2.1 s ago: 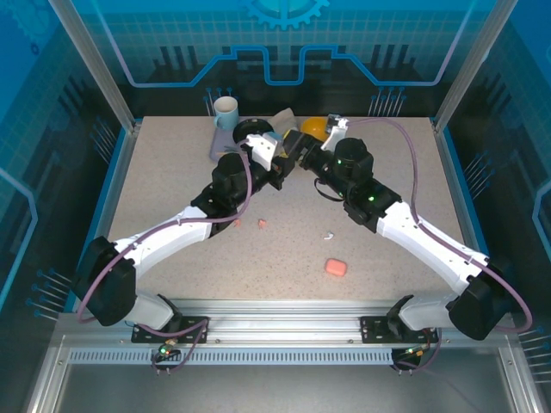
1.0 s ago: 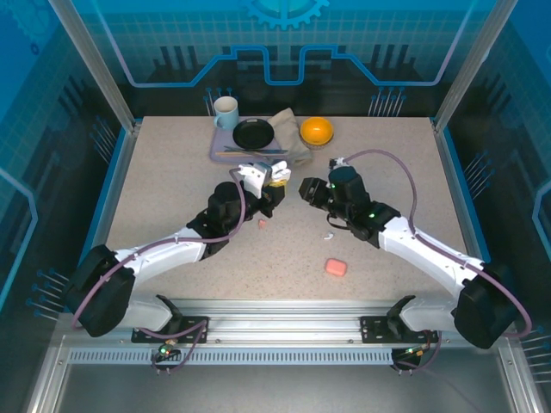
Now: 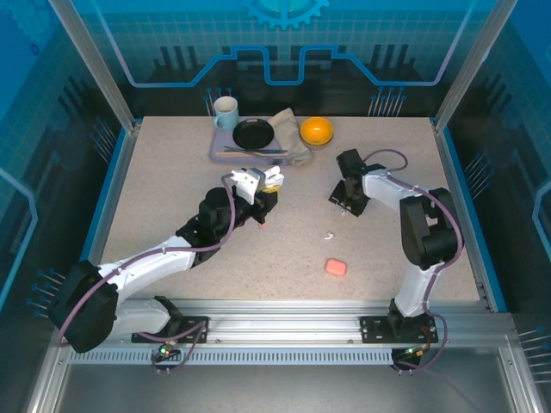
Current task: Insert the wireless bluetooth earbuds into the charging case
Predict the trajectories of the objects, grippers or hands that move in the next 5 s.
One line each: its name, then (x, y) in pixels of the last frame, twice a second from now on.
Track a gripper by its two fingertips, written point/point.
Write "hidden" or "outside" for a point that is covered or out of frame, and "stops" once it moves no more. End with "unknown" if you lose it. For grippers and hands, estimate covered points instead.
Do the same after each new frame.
white charging case: (273, 178) (270, 175) (269, 174) (268, 174) (267, 174) (266, 172) (265, 171) stops
white earbud: (344, 212) hidden hidden hidden (317, 213) (317, 213) (317, 213) (317, 213) (317, 213) (317, 213) (316, 189)
robot's left gripper: (272, 184)/(277, 187) (270, 181)/(275, 184) (268, 180)/(273, 183) (267, 180)/(272, 184) (267, 180)/(272, 183) (264, 178)/(269, 181) (263, 177)/(268, 180) stops
robot's right gripper: (337, 202)/(350, 210) (299, 204)/(312, 209) (311, 198)/(324, 202) (307, 213)/(320, 217) (314, 204)/(329, 209) (312, 207)/(327, 211) (312, 209)/(324, 212) (313, 210)/(323, 212) (314, 210)/(321, 211) (314, 210)/(321, 211) (315, 182)/(322, 184)

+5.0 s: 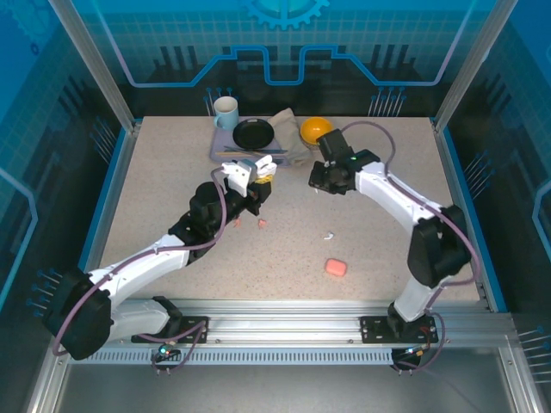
white charging case: (266, 167) (282, 152) (306, 132) (308, 130) (310, 127) (311, 125) (311, 124) (311, 125) (310, 126) stops
robot's left gripper: (265, 174)/(270, 177) (281, 158)/(286, 162) (308, 139)/(313, 143) (312, 135)/(317, 140) (312, 134)/(317, 138) (312, 132)/(317, 136) (312, 132)/(317, 137) stops
robot's right gripper: (315, 182)/(322, 185) (327, 128)/(333, 132) (314, 114)/(319, 117) (312, 120)/(317, 122) (313, 121)/(318, 123) (313, 122)/(318, 123) (309, 125)/(314, 125) (304, 125)/(310, 125) (302, 129)/(310, 128) (298, 130)/(310, 129) (302, 123)/(317, 125)

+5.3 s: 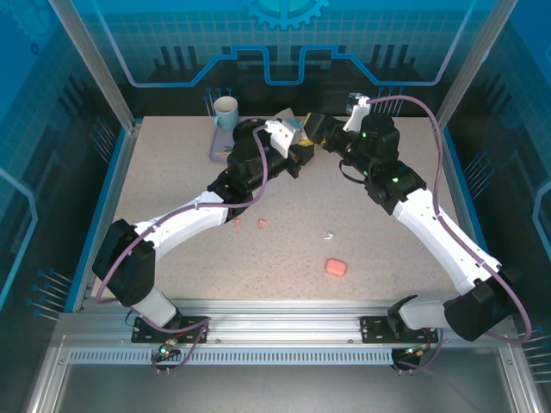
white charging case: (307, 129) (305, 134) (295, 150) (291, 157) hidden (287, 160) (276, 165) (271, 166) stops
white earbud: hidden (304, 137) (293, 152) hidden hidden hidden (272, 169) (267, 170) stops
robot's left gripper: (310, 135)/(315, 139) (309, 138)/(314, 142) (294, 158)/(297, 163) (295, 164)/(298, 169) (295, 166)/(298, 171) (294, 166)/(296, 171) (276, 171)/(279, 176) (270, 173)/(274, 177) stops
robot's right gripper: (308, 117)/(323, 122) (313, 123)/(326, 130) (302, 148)/(313, 153) (284, 161)/(296, 166) (283, 160)/(296, 165) (302, 156)/(315, 162) (335, 211)/(352, 219) (327, 230)/(343, 239) (319, 228)/(334, 236) (313, 220)/(329, 228) (316, 215)/(334, 217)

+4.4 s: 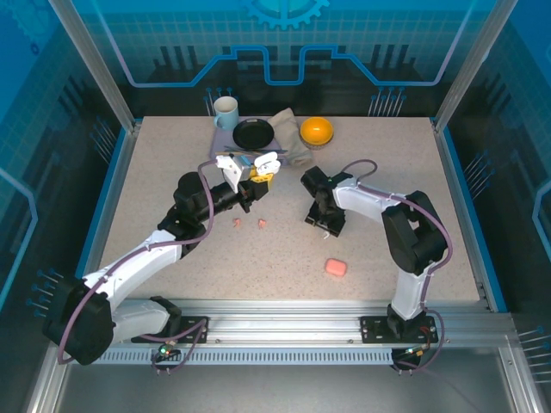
white charging case: (267, 164) (267, 165) (268, 165) (268, 165) (268, 165) (269, 164) (269, 164) (270, 163) (277, 157) (292, 154) (295, 151)
white earbud: (263, 169) (263, 169) (263, 169) (264, 169) (264, 169) (264, 169) (264, 169) (265, 167) (272, 161) (287, 156) (289, 152)
white earbud: (326, 235) (328, 233) (330, 232) (331, 231) (331, 231) (331, 231) (333, 225) (336, 218) hidden hidden hidden
robot's left gripper: (267, 170)/(271, 174) (268, 170)/(272, 174) (268, 170)/(272, 175) (268, 170)/(272, 175) (268, 170)/(272, 175) (268, 170)/(272, 175) (268, 171)/(272, 175) (268, 169)/(272, 173) (276, 163)/(279, 168) (293, 160)/(296, 165) (295, 158)/(298, 163)
robot's right gripper: (316, 225)/(331, 232) (314, 212)/(332, 215) (326, 226)/(343, 226) (325, 227)/(340, 228) (326, 228)/(338, 229) (327, 228)/(337, 228) (330, 227)/(337, 228) (333, 203)/(340, 204) (334, 142)/(342, 143) (320, 126)/(327, 124) (312, 134)/(319, 130)

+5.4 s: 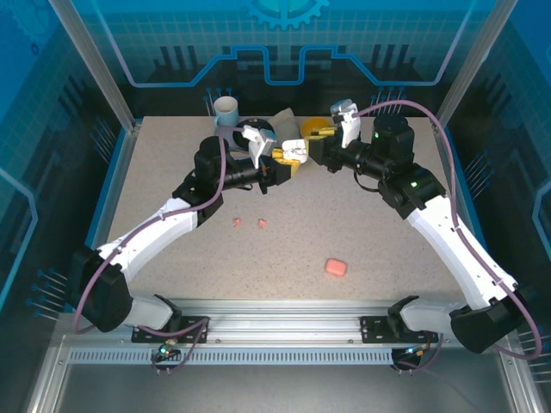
white charging case: (295, 151) (294, 151) (294, 151) (294, 151) (295, 150) (295, 153) (297, 160) (302, 163) (315, 172) (327, 188) (325, 190)
white earbud: (289, 153) (289, 153) (289, 153) (289, 152) (289, 152) (289, 154) (292, 162) (294, 164) hidden hidden hidden
white earbud: (306, 149) (302, 150) (300, 150) (299, 151) (300, 151) (300, 154) (302, 161) (304, 163) hidden hidden hidden
robot's left gripper: (295, 158)/(298, 163) (296, 158)/(298, 163) (295, 158)/(298, 163) (295, 158)/(298, 162) (295, 156)/(298, 160) (295, 160)/(298, 165) (296, 166)/(298, 171) (299, 171)/(302, 176) (314, 171)/(317, 173) (327, 196)/(331, 195) (312, 196)/(334, 188)
robot's right gripper: (307, 140)/(313, 136) (304, 143)/(310, 139) (302, 145)/(307, 141) (297, 149)/(302, 144) (293, 153)/(307, 142) (318, 120)/(334, 116) (296, 127)/(308, 129) (292, 159)/(303, 157) (341, 181)/(355, 186) (351, 194)/(365, 202) (340, 227)/(363, 236)

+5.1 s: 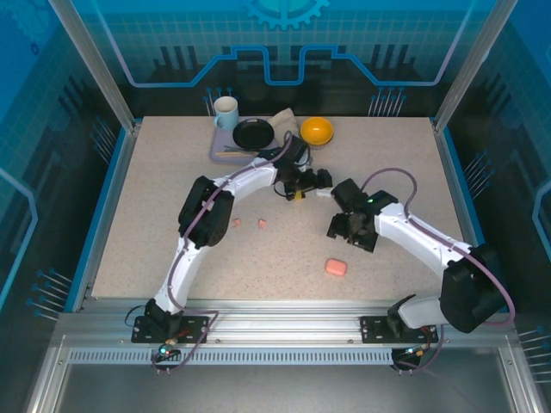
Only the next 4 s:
pink charging case: (336, 267) (336, 267) (337, 270) (335, 269) (319, 256) (286, 233) (276, 236) stops
robot's left gripper: (304, 196)/(328, 188) (252, 169)/(281, 162) (236, 182)/(264, 174) (236, 181)/(263, 171) (225, 208)/(249, 195) (233, 223)/(250, 211) (258, 230)/(274, 226) (229, 207)/(251, 200) (214, 203)/(236, 189)
robot's right gripper: (337, 235)/(361, 244) (332, 258)/(355, 268) (326, 258)/(349, 268) (328, 264)/(349, 273) (313, 250)/(328, 258) (282, 224)/(295, 234) (280, 213)/(289, 223) (282, 213)/(301, 220) (255, 240)/(274, 244)

